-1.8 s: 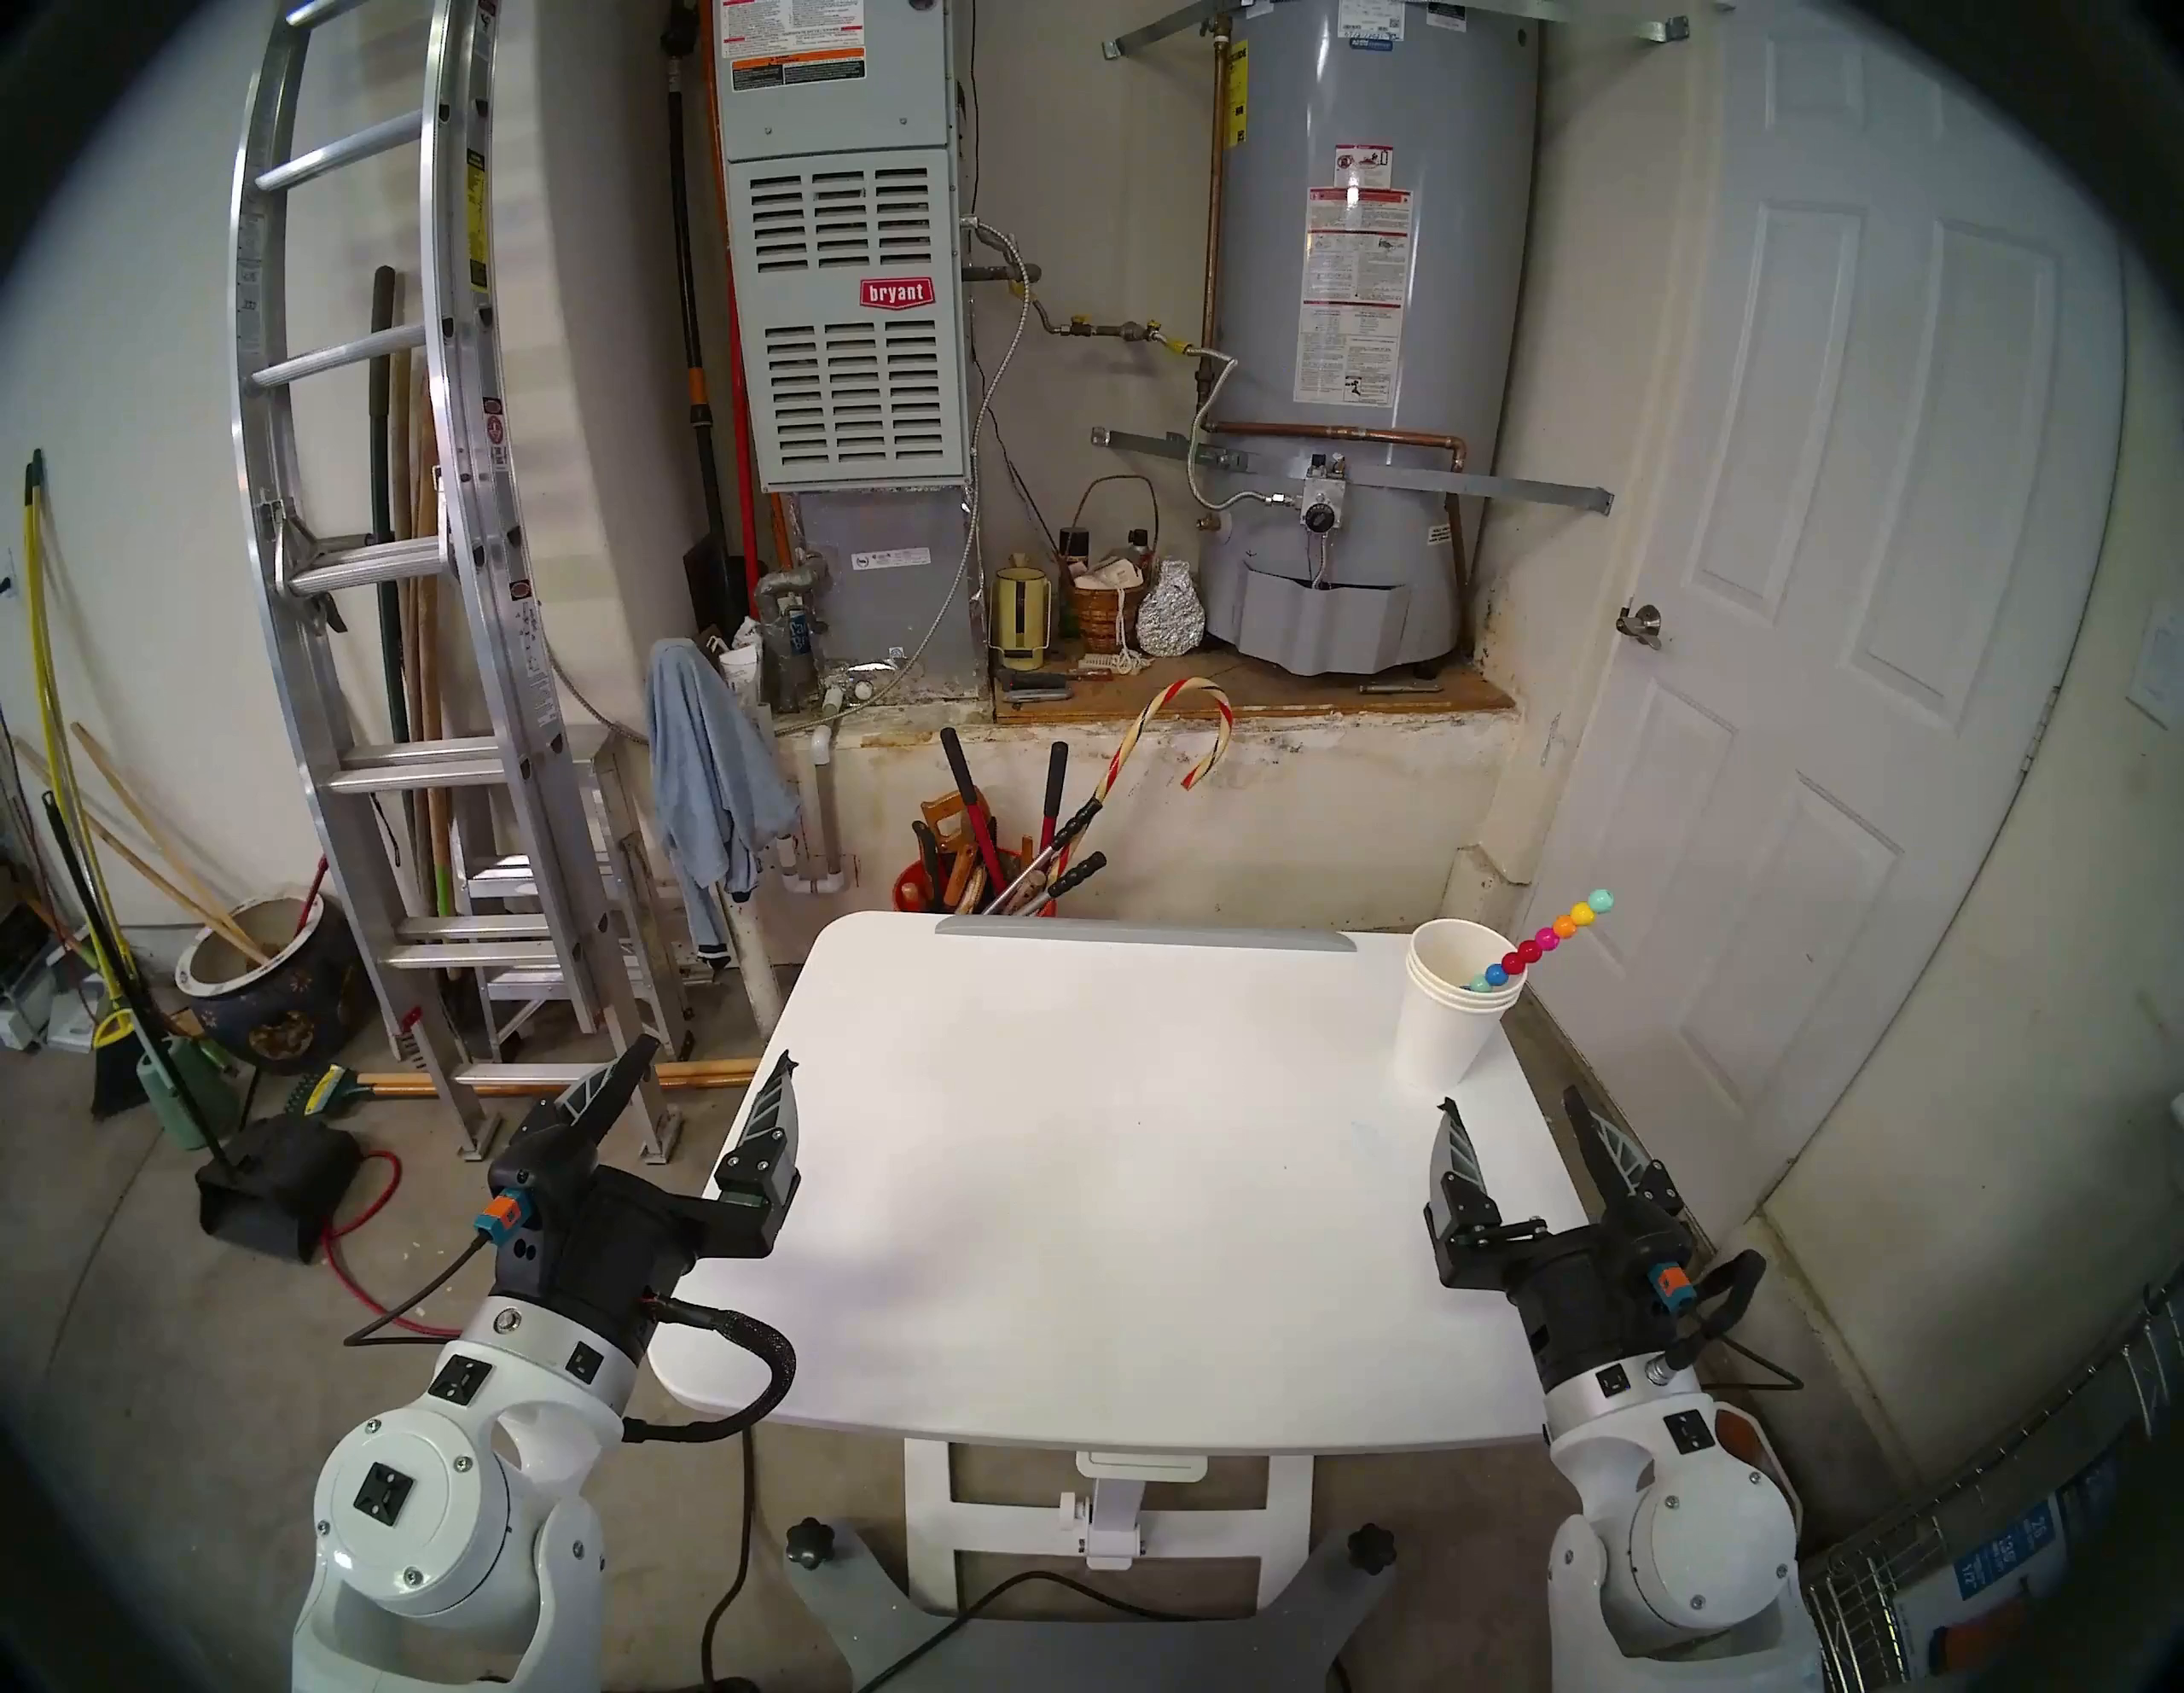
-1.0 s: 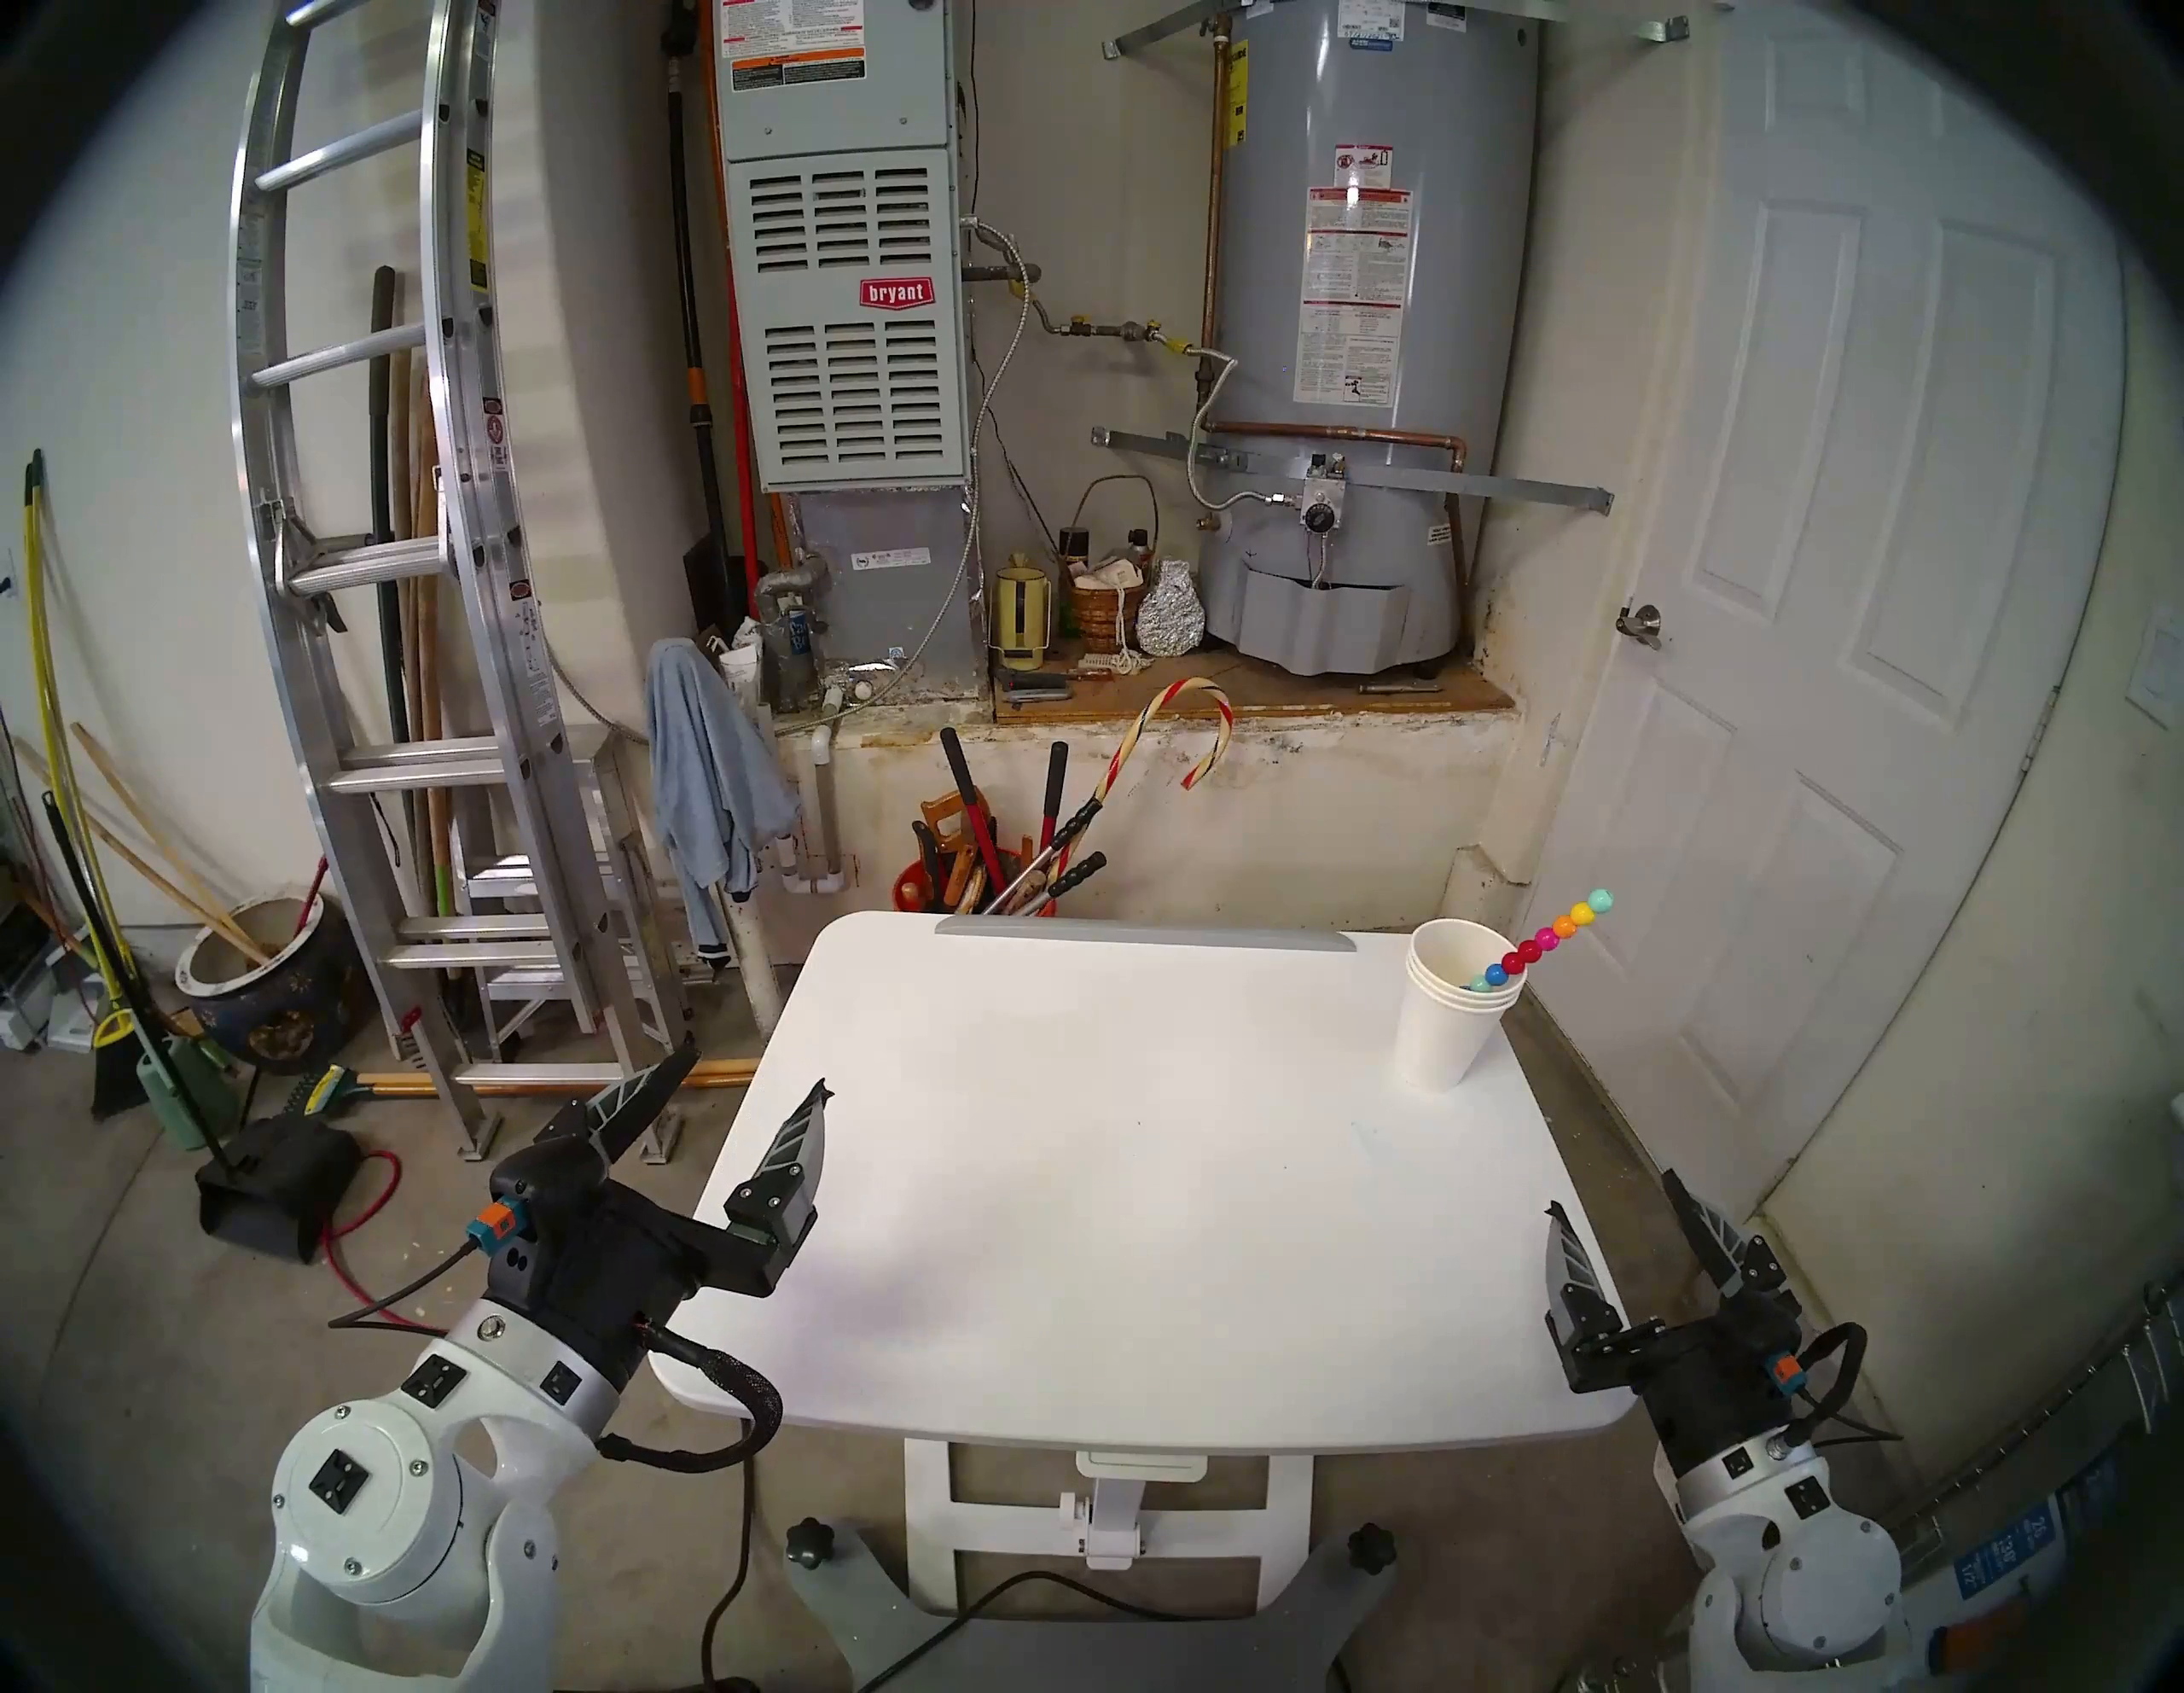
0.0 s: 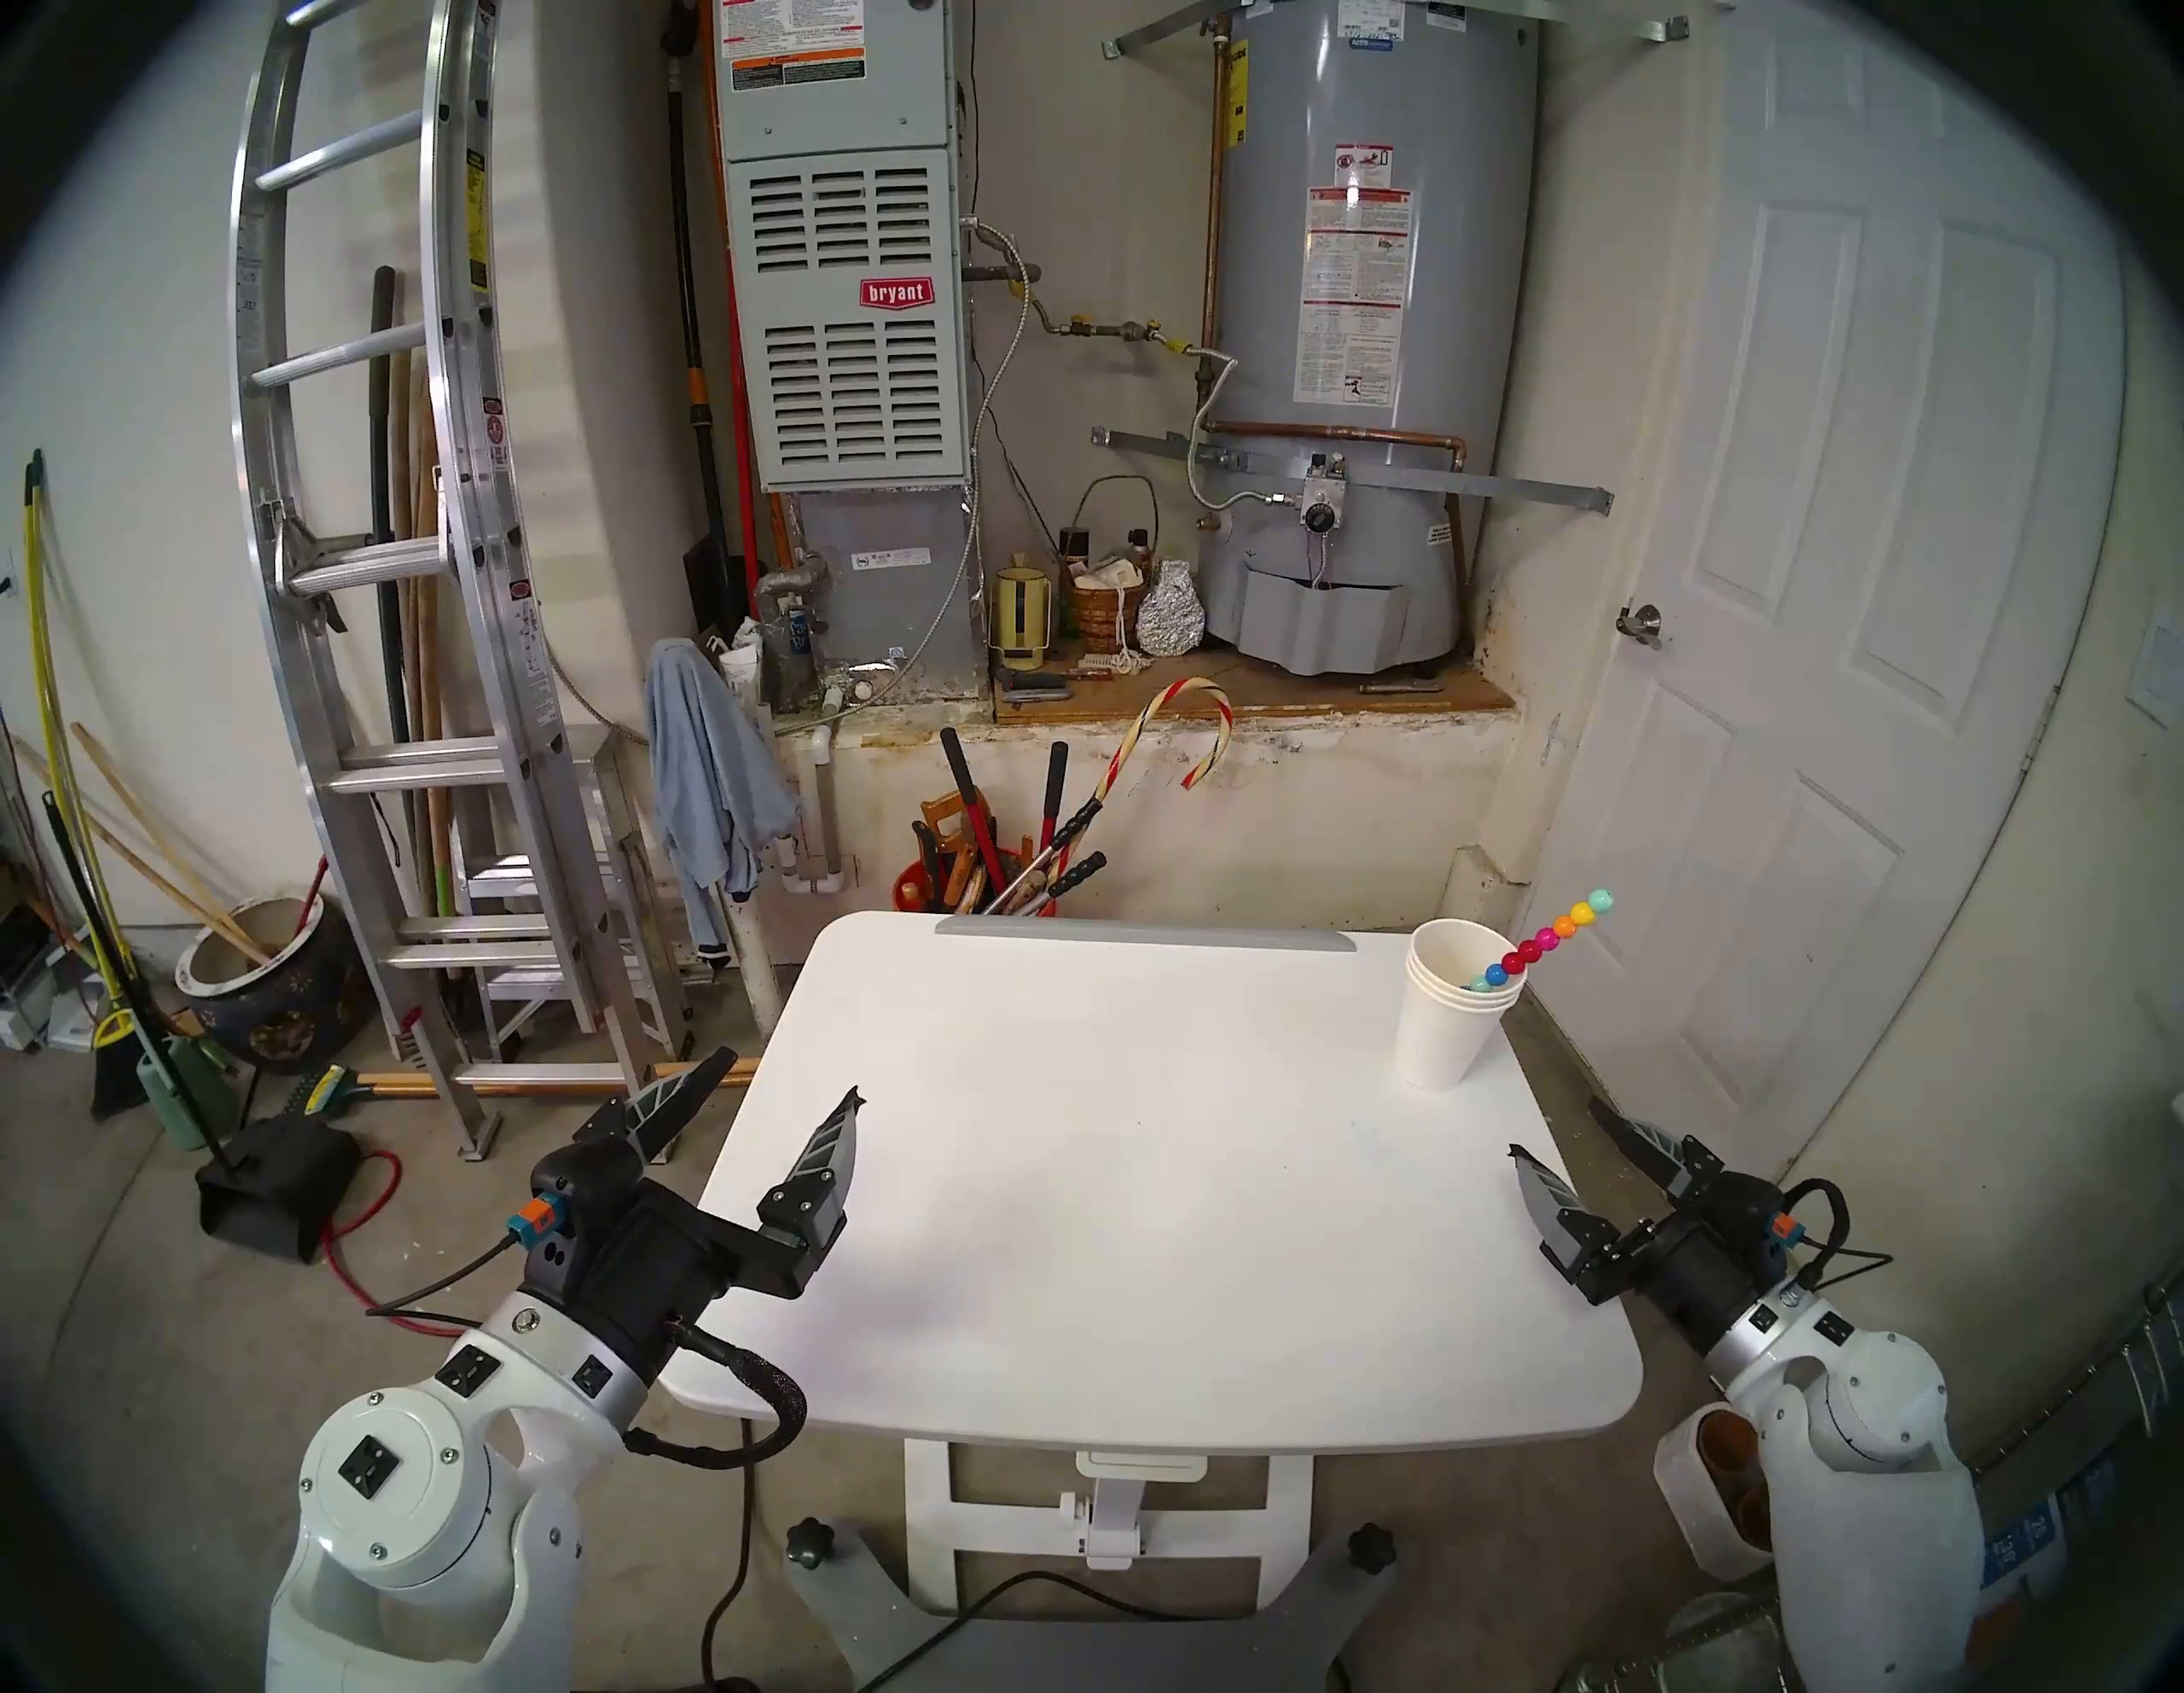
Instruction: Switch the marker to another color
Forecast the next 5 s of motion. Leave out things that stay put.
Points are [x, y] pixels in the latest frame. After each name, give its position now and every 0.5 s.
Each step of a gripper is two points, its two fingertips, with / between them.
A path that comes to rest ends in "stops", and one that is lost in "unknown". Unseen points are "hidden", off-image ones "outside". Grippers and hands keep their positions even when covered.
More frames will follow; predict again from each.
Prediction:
robot's right gripper: [1587, 1108]/[1511, 1147] [1535, 1078]/[1467, 1119] [1510, 1047]/[1444, 1086] [1476, 1027]/[1412, 1068] [1468, 1002]/[1402, 1042] [1462, 994]/[1396, 1033] [1451, 991]/[1386, 1030] [1448, 974]/[1385, 1010] [1430, 981]/[1368, 1015] [1423, 971]/[1361, 1007] [1413, 974]/[1370, 998]

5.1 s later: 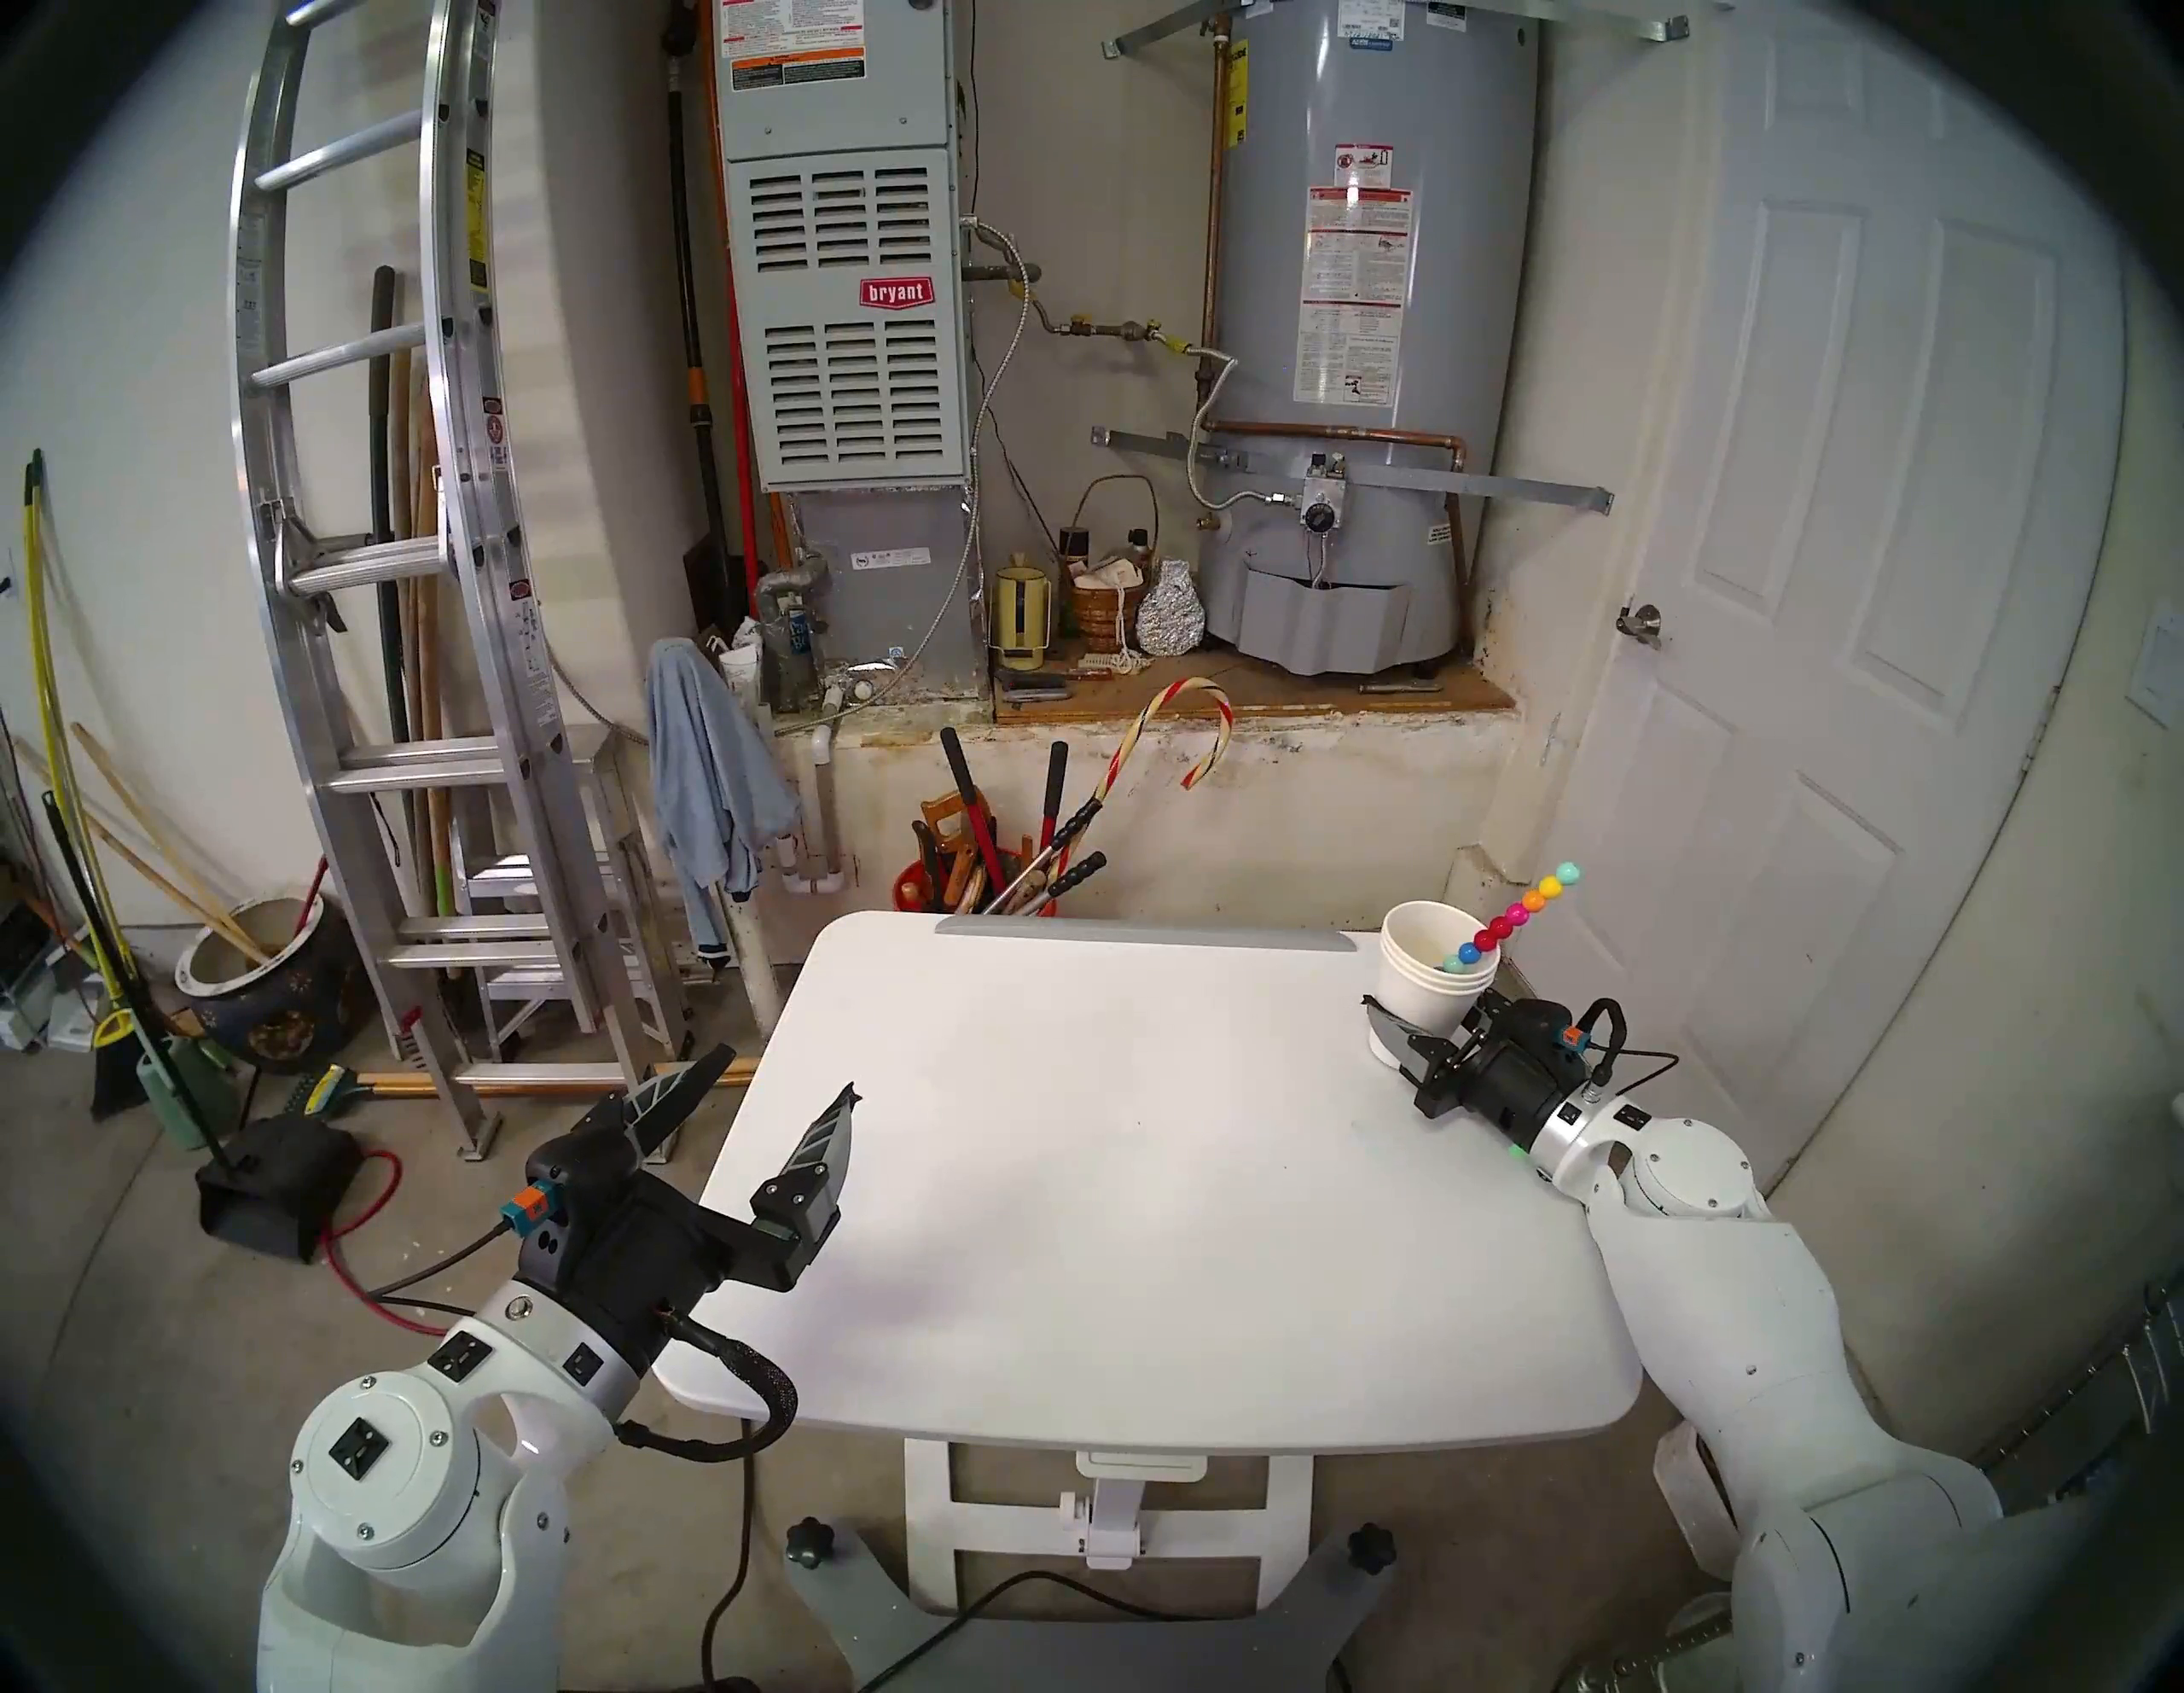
white paper cup stack: [1430, 983] [1351, 966] [1244, 1004] [1136, 1041] [1081, 1082] [1020, 1116] [993, 1126] [1014, 1116] stops
short teal-ended stackable marker section: [1536, 901] [1471, 887] [1355, 910] [1239, 932] [1179, 966] [1116, 993] [1082, 1014] [1102, 1003] [1113, 1010] stops
long red-ended stackable marker section: [1440, 976] [1365, 962] [1259, 995] [1153, 1027] [1096, 1070] [1037, 1102] [1010, 1116] [1027, 1106] stops
robot's left gripper: [733, 1048]/[848, 1080] [706, 1062]/[822, 1095] [667, 1073]/[783, 1106] stops
robot's right gripper: [1409, 972]/[1368, 996] [1327, 950]/[1293, 983] [1191, 973]/[1160, 1014] [1107, 1035]/[1075, 1079] [1069, 1092]/[1036, 1139] [1002, 1113]/[969, 1162] [977, 1117]/[945, 1167] [996, 1107]/[963, 1156] [1004, 1113]/[966, 1171] [1026, 1110]/[972, 1192] [1070, 1140]/[1016, 1226]

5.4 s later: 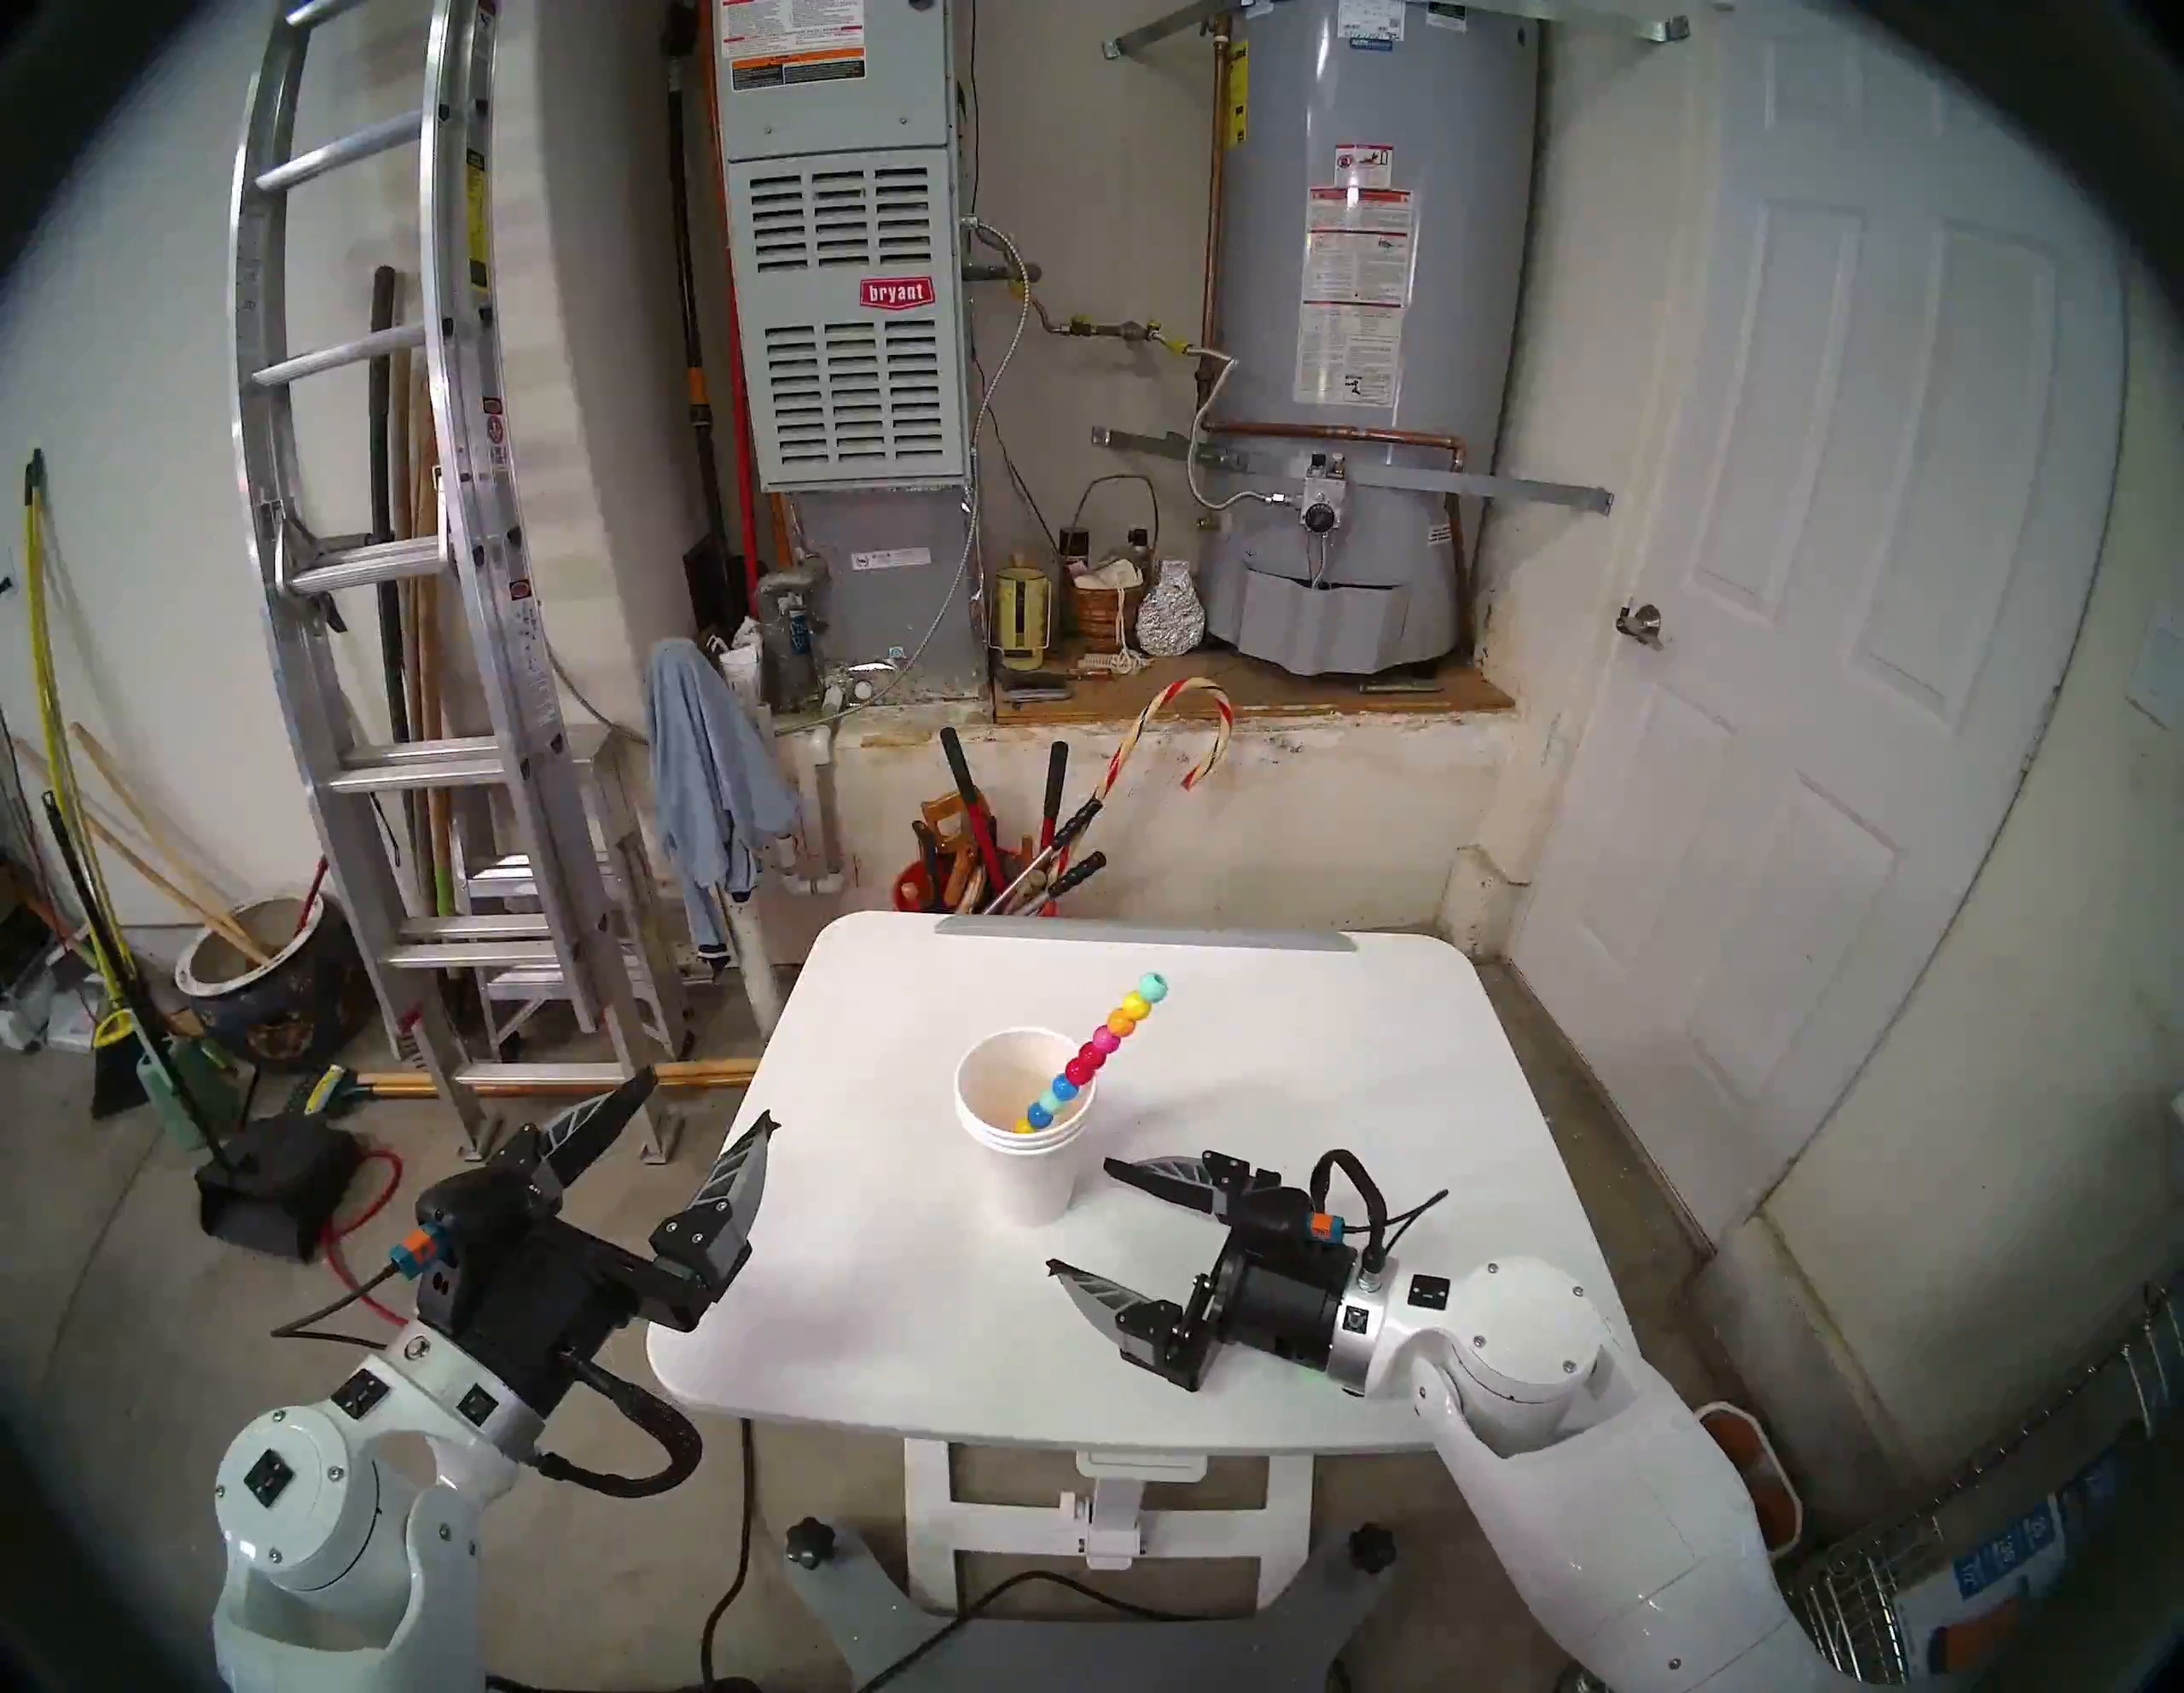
robot's right gripper: [1112, 1175]/[1058, 1266] [1208, 1156]/[1150, 1250] [1208, 1129]/[1140, 1233] [1152, 1076]/[1077, 1176] [1131, 1065]/[1055, 1157] [1116, 1031]/[1038, 1123] [1107, 1012]/[1037, 1089] [1103, 995]/[1037, 1063] [1127, 997]/[1056, 1068] [1154, 994]/[1079, 1063] [1131, 978]/[1070, 1031]

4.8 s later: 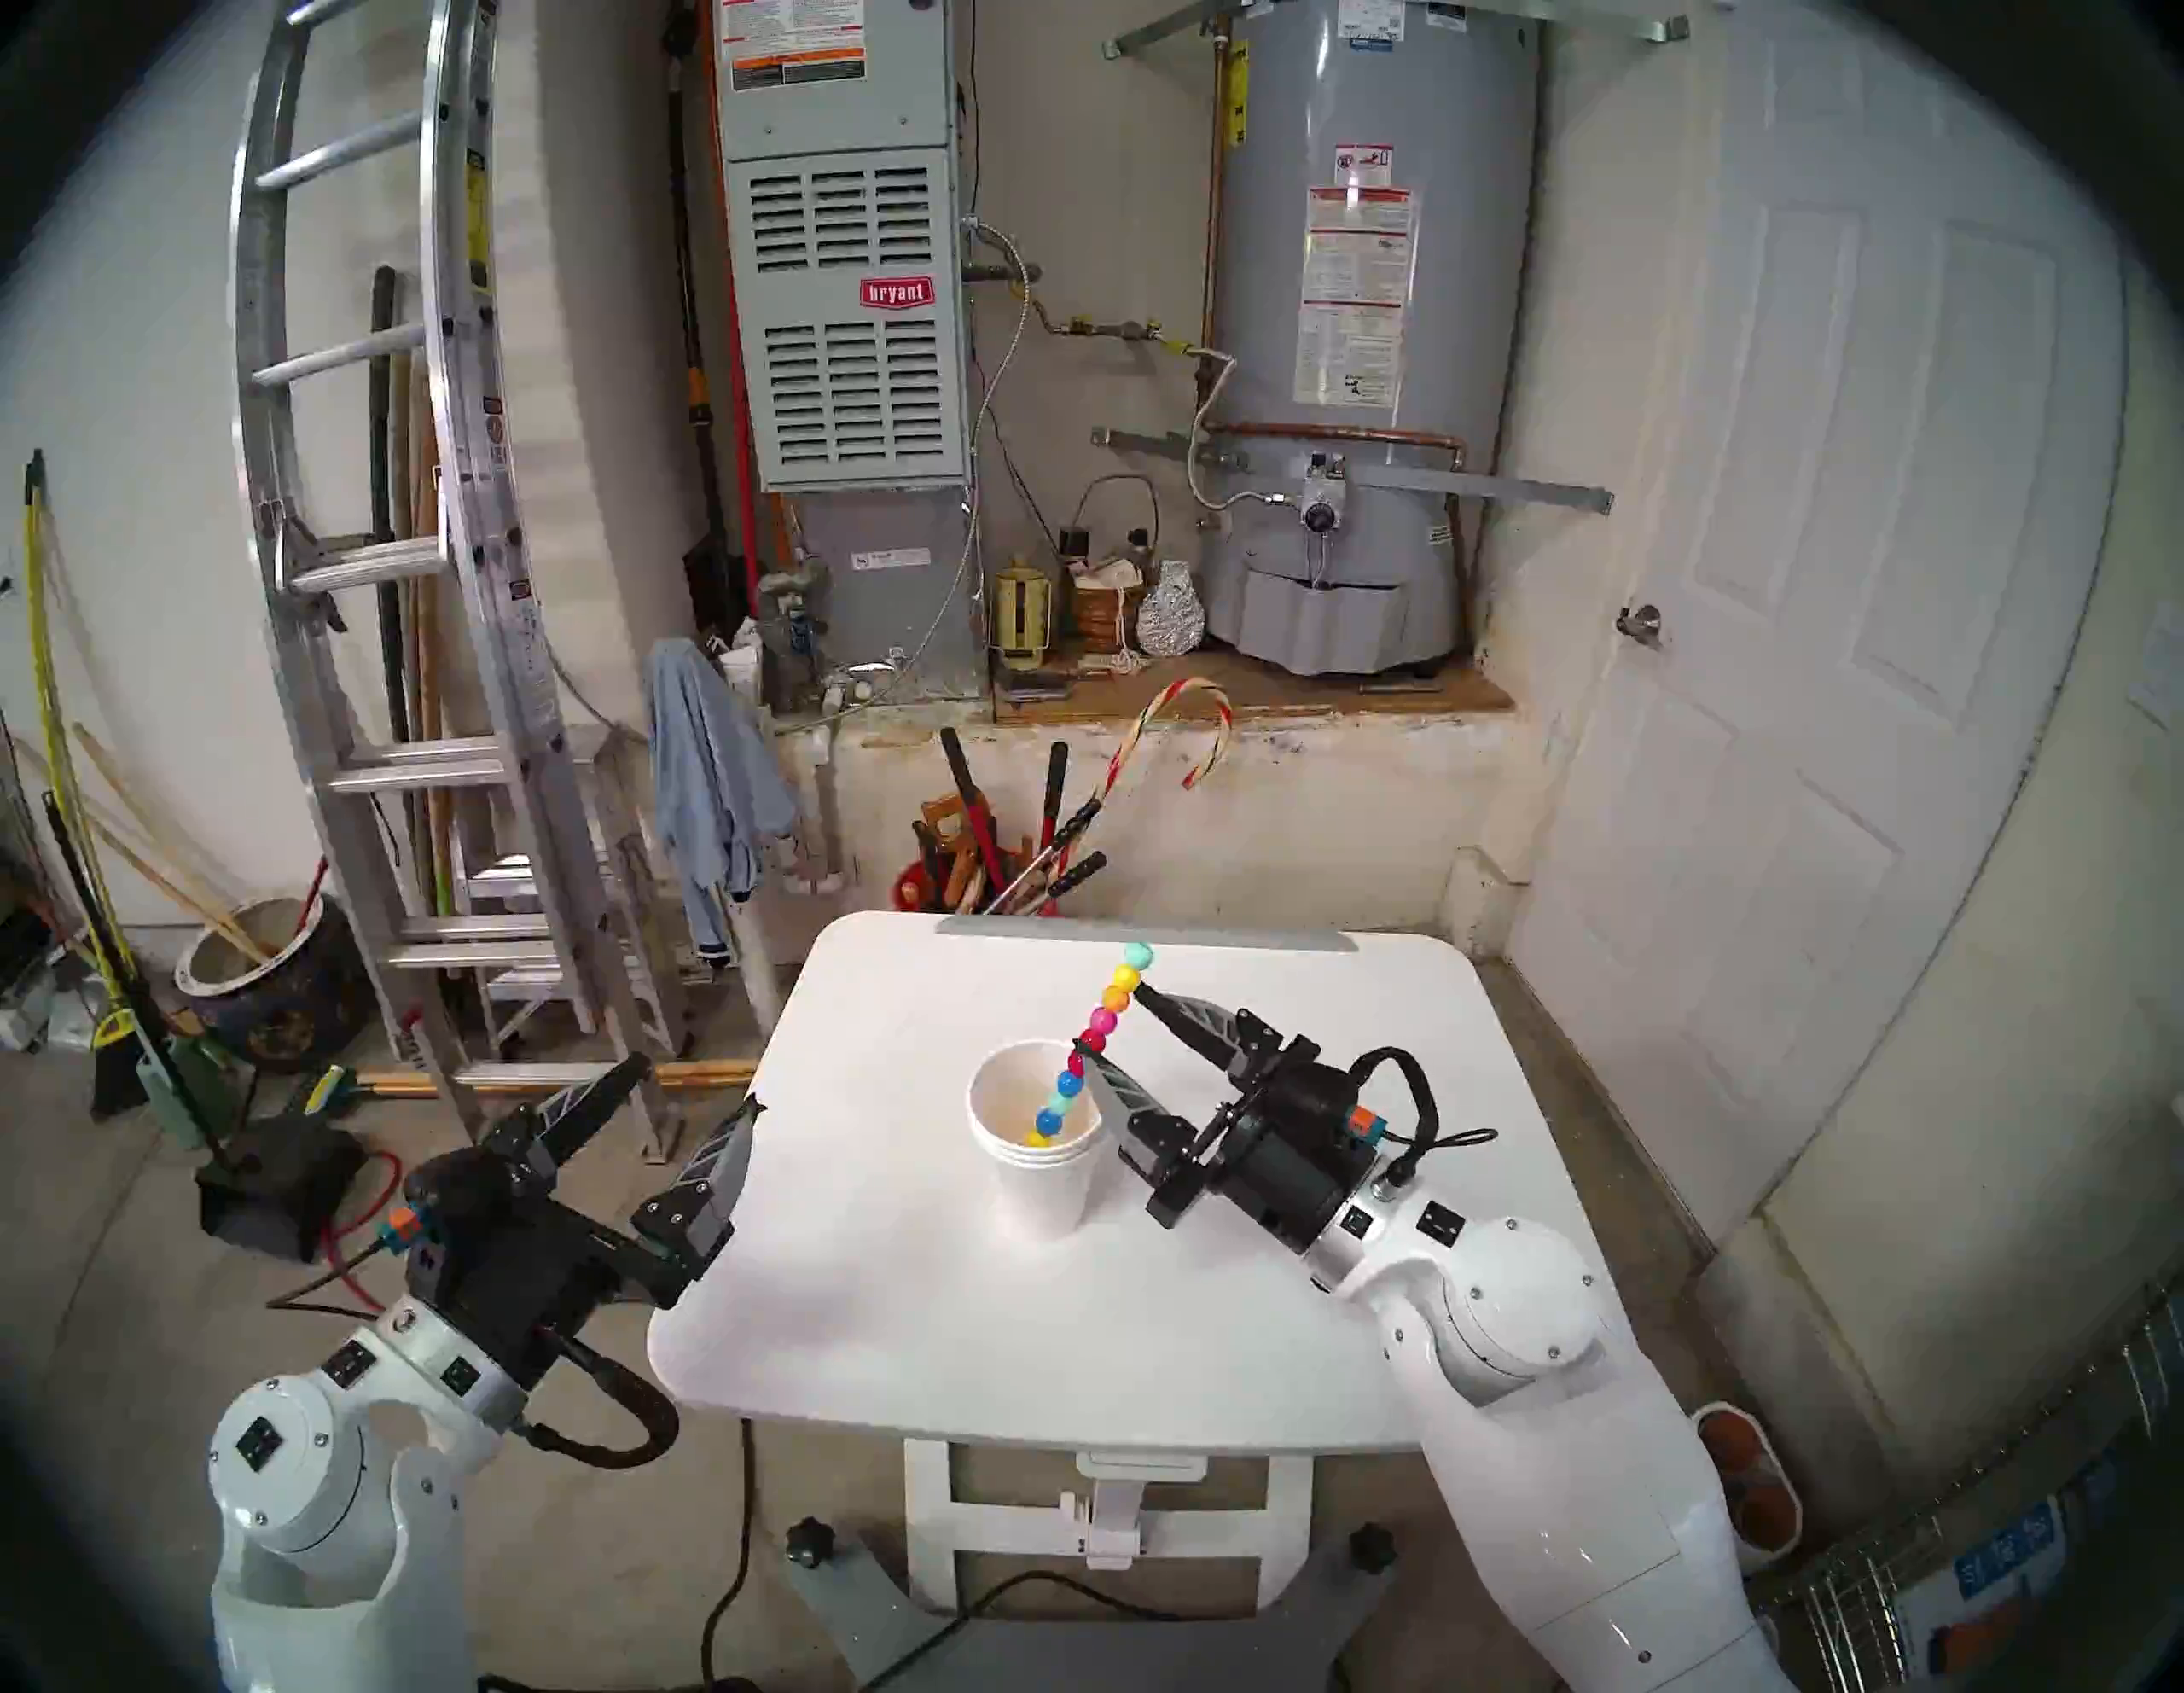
short teal-ended stackable marker section: [1116, 997] [1116, 997] [1109, 997] [1102, 976] [1087, 869] [1071, 761] [1024, 751] [979, 792] [958, 836] [941, 848] [934, 855]
long red-ended stackable marker section: [1051, 1116] [1051, 1116] [1051, 1109] [1058, 1089] [1049, 990] [1041, 891] [1017, 881] [986, 922] [969, 962] [954, 974] [948, 981]
robot's left gripper: [647, 1057]/[751, 1092] [645, 1056]/[749, 1090] [646, 1056]/[750, 1090] [645, 1057]/[749, 1092] [643, 1034]/[750, 1070] [640, 914]/[748, 965] [774, 907]/[876, 998] [869, 927]/[972, 1035] [897, 914]/[1002, 1014] [920, 912]/[1012, 996] [932, 915]/[1010, 984]
robot's right gripper: [1143, 984]/[1063, 1055] [1122, 965]/[1073, 1006] [1107, 962]/[1075, 990] [1088, 953]/[1074, 965] [1071, 859]/[1061, 869] [1056, 726]/[1045, 737] [1003, 719]/[992, 731] [954, 766]/[945, 779] [932, 812]/[924, 823] [912, 823]/[904, 834] [903, 833]/[895, 845]

